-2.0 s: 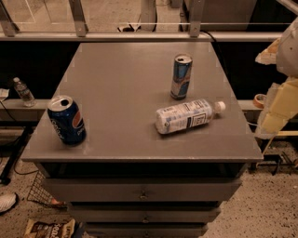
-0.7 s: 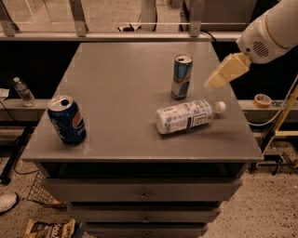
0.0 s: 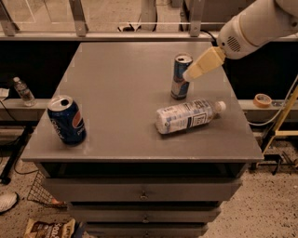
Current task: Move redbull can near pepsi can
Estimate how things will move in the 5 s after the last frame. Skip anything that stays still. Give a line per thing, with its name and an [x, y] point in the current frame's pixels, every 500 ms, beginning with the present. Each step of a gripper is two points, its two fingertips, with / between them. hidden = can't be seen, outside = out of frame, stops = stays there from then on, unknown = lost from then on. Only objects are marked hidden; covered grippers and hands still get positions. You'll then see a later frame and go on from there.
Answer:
slim Red Bull can: [181, 77] [181, 77] [181, 77] [180, 75] [178, 70] [174, 71] [168, 70] [143, 73] [125, 82] [114, 89] [108, 94]
robot gripper with yellow fingers: [185, 78]/[191, 69] [174, 79]/[179, 68] [172, 77]/[177, 66] [172, 73]/[176, 63] [171, 68]/[175, 59] [166, 70]/[170, 60] [161, 70]/[164, 59] [138, 75]/[138, 62] [122, 86]/[120, 69] [111, 94]/[108, 76] [106, 97]/[102, 79]

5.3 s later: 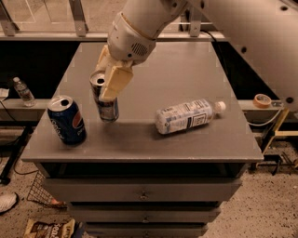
slim Red Bull can: [104, 97] [99, 100] [93, 103] [87, 104] [79, 103] [79, 105] [79, 106] [78, 106] [77, 106] stops
blue Pepsi can: [67, 120] [67, 120] [67, 120] [67, 120] [63, 122] [62, 124] stops
robot gripper with yellow fingers: [103, 99]/[98, 81] [98, 101]/[92, 83] [92, 103]/[86, 86] [86, 104]/[80, 86] [79, 103]/[72, 86] [78, 105]/[71, 88] [78, 107]/[71, 90] [78, 107]/[71, 90] [77, 107]/[70, 90] [84, 116]/[63, 76] [86, 119]/[61, 71]

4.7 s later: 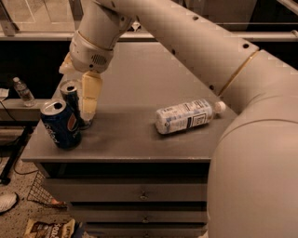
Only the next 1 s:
robot gripper with yellow fingers: [86, 119]/[61, 71] [90, 117]/[65, 69] [101, 111]/[80, 61]

